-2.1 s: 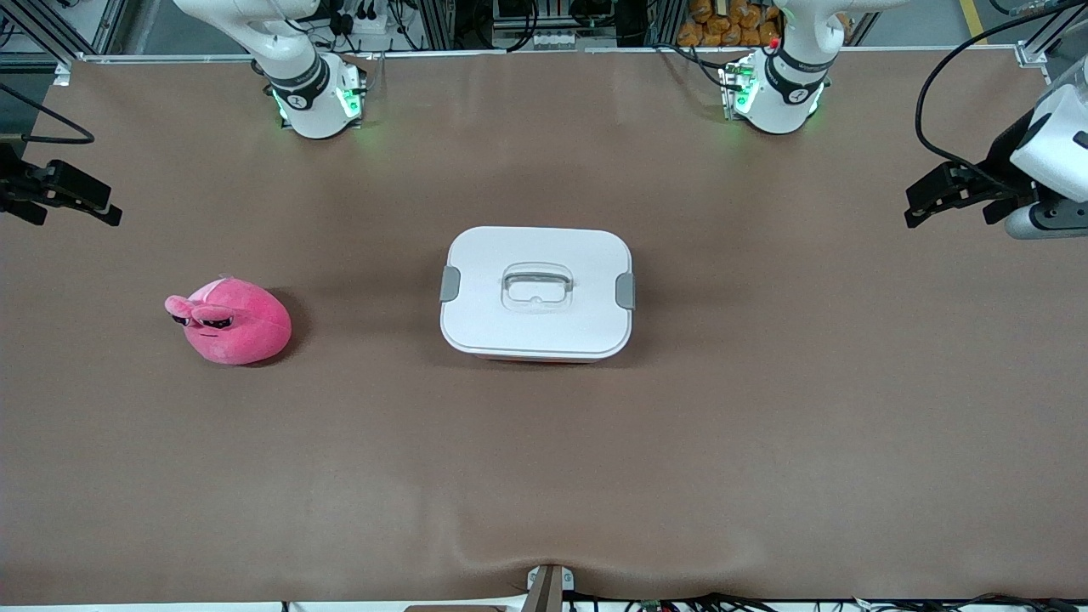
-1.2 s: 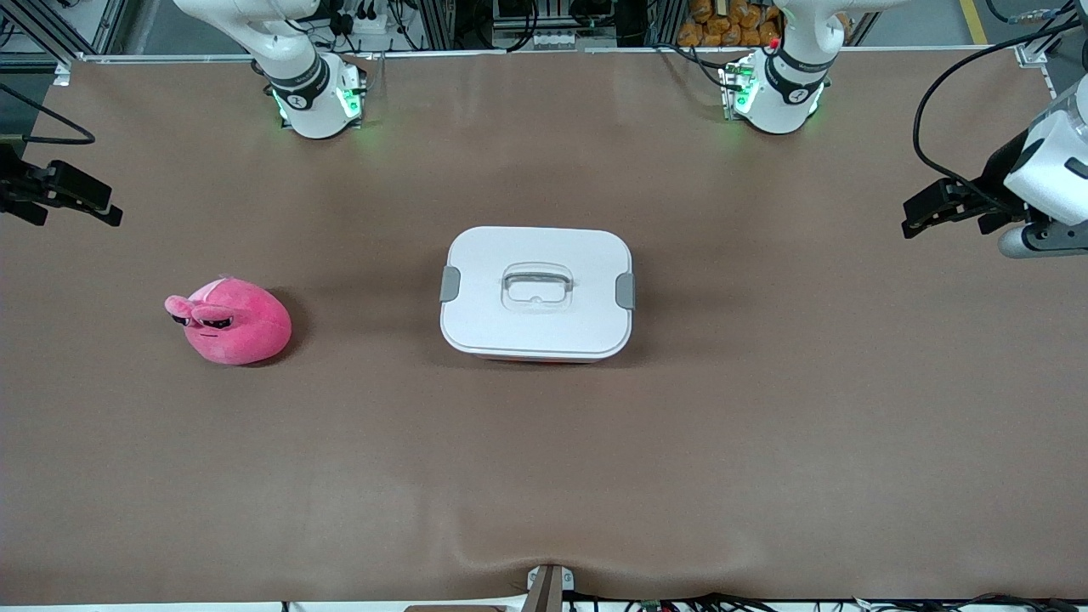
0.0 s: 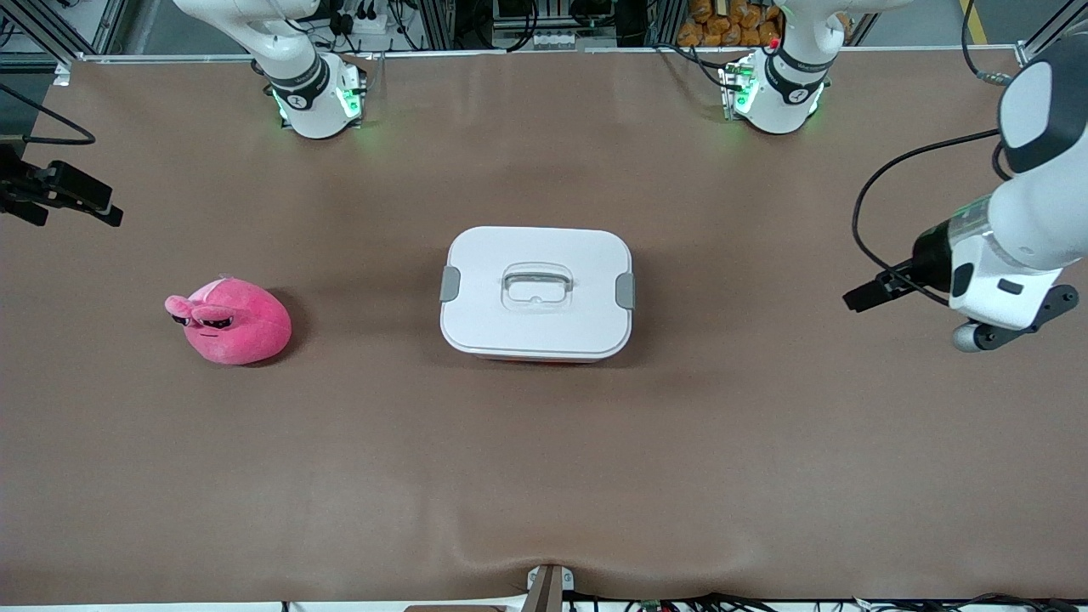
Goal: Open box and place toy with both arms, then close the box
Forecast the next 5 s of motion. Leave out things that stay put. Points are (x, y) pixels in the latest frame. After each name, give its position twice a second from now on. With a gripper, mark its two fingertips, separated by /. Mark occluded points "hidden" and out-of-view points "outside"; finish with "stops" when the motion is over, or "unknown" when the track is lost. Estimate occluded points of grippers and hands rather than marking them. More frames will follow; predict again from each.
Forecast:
robot's left gripper: (850, 303)/(903, 275) (786, 317)/(831, 280) (717, 322)/(751, 276) (674, 331)/(692, 278) (656, 332)/(666, 277) (621, 324)/(623, 269) (580, 312)/(580, 259) (560, 305)/(557, 254) (550, 299)/(549, 249) (538, 298)/(540, 251) (535, 299)/(537, 252)
robot's right gripper: (48, 219)/(117, 220) (77, 240)/(144, 240) (128, 277)/(191, 270) (156, 318)/(211, 297) (166, 326)/(214, 295) (167, 332)/(209, 292) (179, 340)/(204, 292) (192, 337)/(205, 288) (203, 335)/(213, 287) (212, 340)/(222, 298) (215, 327)/(217, 318)

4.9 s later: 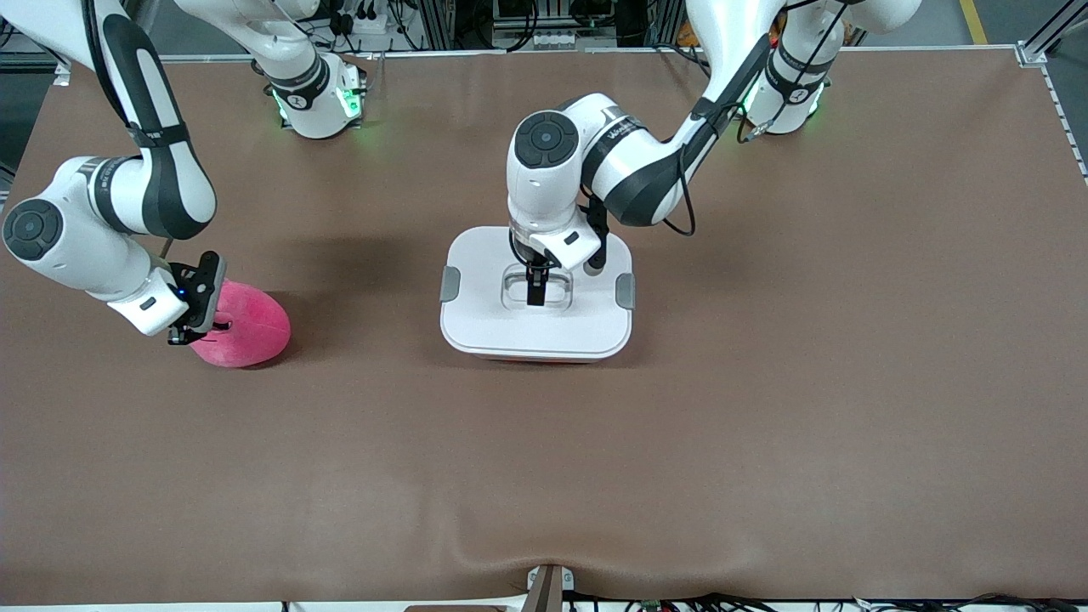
pink plush toy: (235, 323) (228, 333) (210, 347) (194, 347) (199, 341) (205, 328) (211, 316) (217, 308) (227, 303) (242, 301) (251, 296)
robot's left gripper: (535, 299)/(537, 252) (537, 299)/(539, 255) (539, 292)/(540, 265) (539, 290)/(540, 267) (539, 287)/(539, 271) stops
robot's right gripper: (215, 328)/(217, 317) (208, 331)/(210, 324) (179, 340)/(182, 332) (154, 337)/(158, 329) (158, 335)/(162, 327) (160, 325)/(167, 318) (169, 309)/(177, 303) (180, 299)/(187, 294) (184, 296)/(191, 291) (201, 295)/(209, 290) (212, 291)/(219, 286)

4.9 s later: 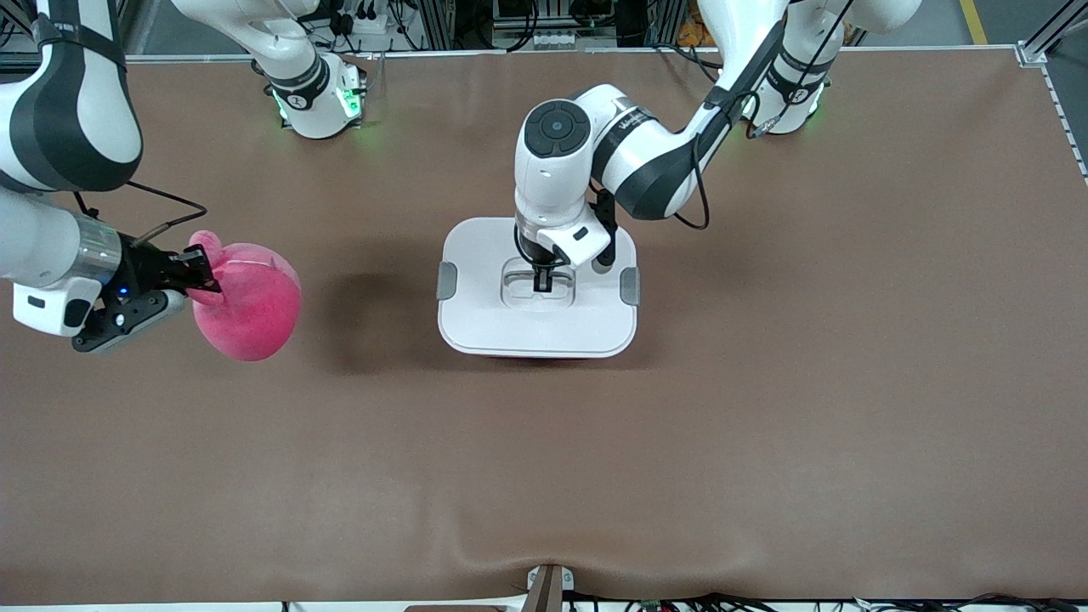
pink plush toy: (245, 297) (305, 287) (396, 271) (454, 266) (506, 264) (501, 279) (500, 289) (507, 294) (527, 297) (547, 299) (541, 298)
white box lid with grey handle: (537, 287) (564, 300) (631, 334) (684, 346) (733, 354) (750, 357) stops
robot's left gripper: (540, 281)/(540, 278) (568, 294)/(569, 291) (636, 330)/(637, 326) (700, 345)/(700, 341) (743, 350)/(743, 346) (759, 353)/(760, 348) stops
robot's right gripper: (208, 291)/(216, 287) (275, 279)/(283, 275) (370, 263)/(377, 260) (438, 259)/(446, 256) (481, 255)/(489, 253) (482, 270)/(490, 268) (484, 282)/(491, 280) (491, 293)/(498, 292) (527, 295)/(534, 293) (565, 307)/(571, 304) (557, 309)/(590, 298)

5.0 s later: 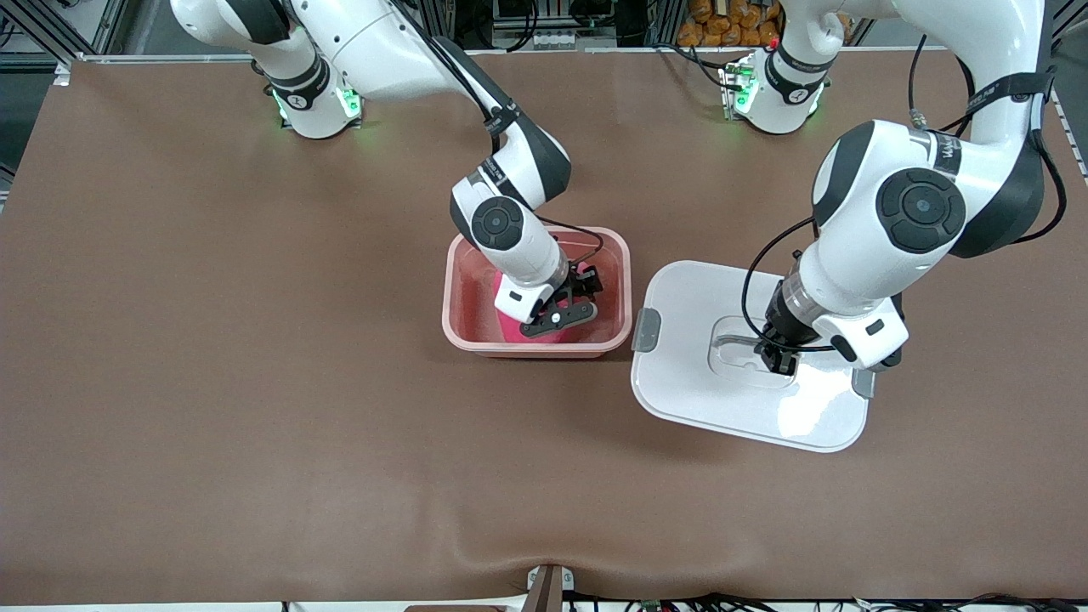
white box lid with grey handle: (751, 357) (751, 354) (751, 354) (749, 349) (721, 337) (654, 329) (597, 317) (563, 305) (547, 293) (536, 287) (534, 287)
robot's left gripper: (761, 351)/(761, 347) (761, 350)/(762, 346) (761, 349)/(762, 345) (763, 347)/(763, 343) (735, 335)/(735, 331) (663, 323)/(664, 319) (601, 309)/(601, 305) (567, 299)/(567, 296) (547, 284)/(547, 280) (536, 278)/(536, 275) (534, 278)/(534, 275)
robot's right gripper: (557, 310)/(590, 298) (549, 316)/(594, 301) (554, 320)/(600, 304) (501, 329)/(551, 314) (346, 343)/(397, 329) (191, 322)/(241, 305) (87, 252)/(150, 236) (64, 200)/(130, 193) (54, 204)/(120, 199) (56, 206)/(123, 208) (45, 204)/(112, 210)

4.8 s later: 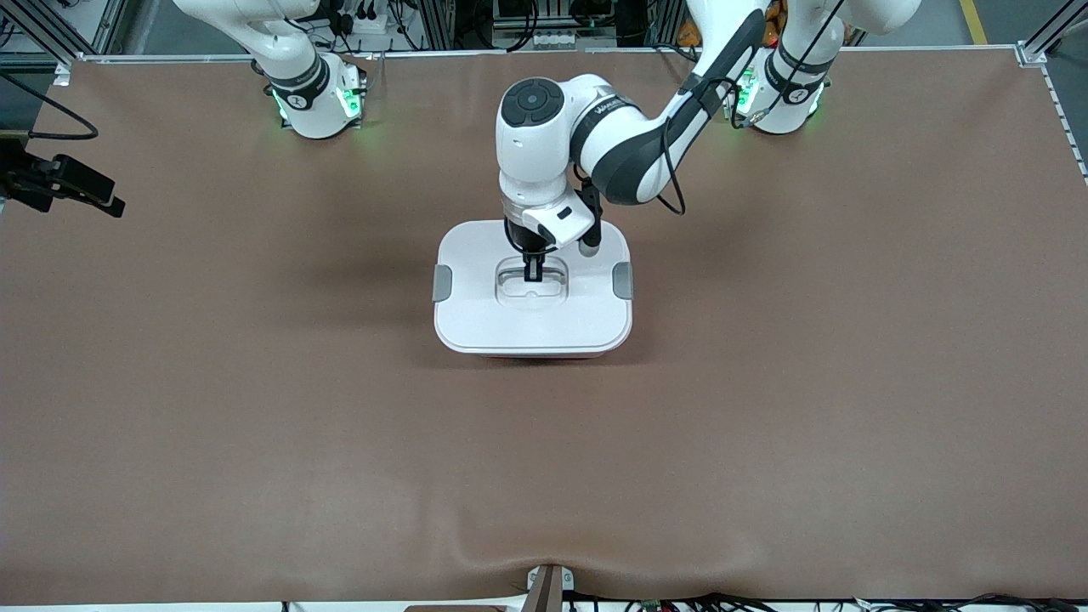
robot's left gripper: (533, 278)/(533, 275) (536, 279)/(536, 276) (537, 279)/(537, 276) (538, 280)/(539, 276) (538, 280)/(538, 277) (538, 282)/(538, 279) (538, 282)/(539, 279) (537, 291)/(539, 268) (531, 289)/(533, 246) (563, 304)/(566, 259) (632, 331)/(640, 282)

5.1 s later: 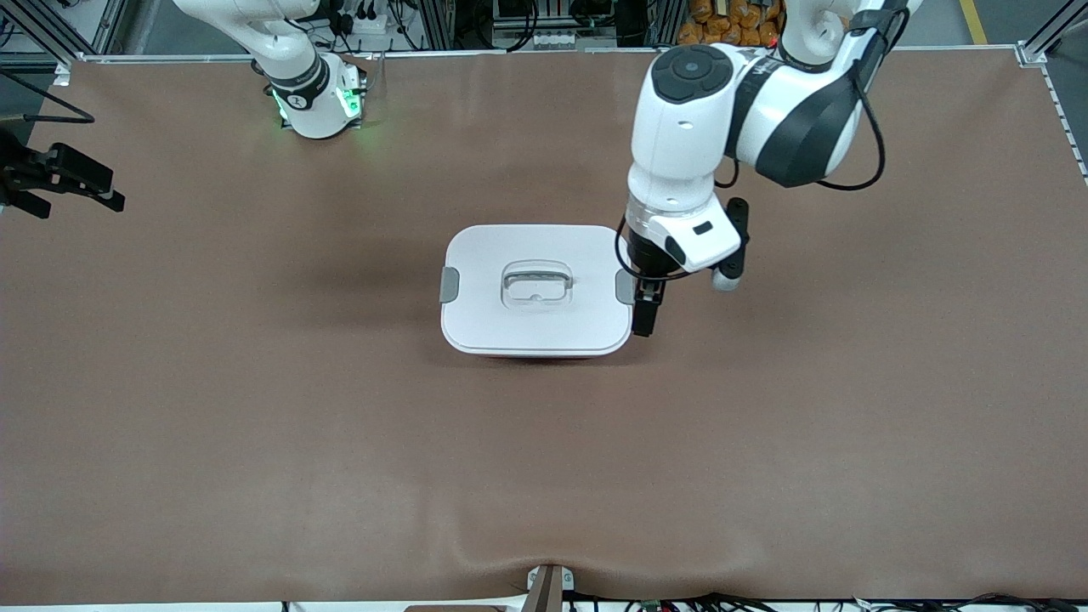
robot's left gripper: (641, 334)/(651, 285) (698, 356)/(717, 306) (754, 349)/(785, 303) (832, 314)/(880, 278) (955, 243)/(1019, 214) (1000, 188)/(1071, 164) (976, 186)/(1054, 175) (959, 199)/(1038, 199) (947, 203)/(1024, 208) (940, 204)/(1015, 210) (938, 206)/(1012, 212)

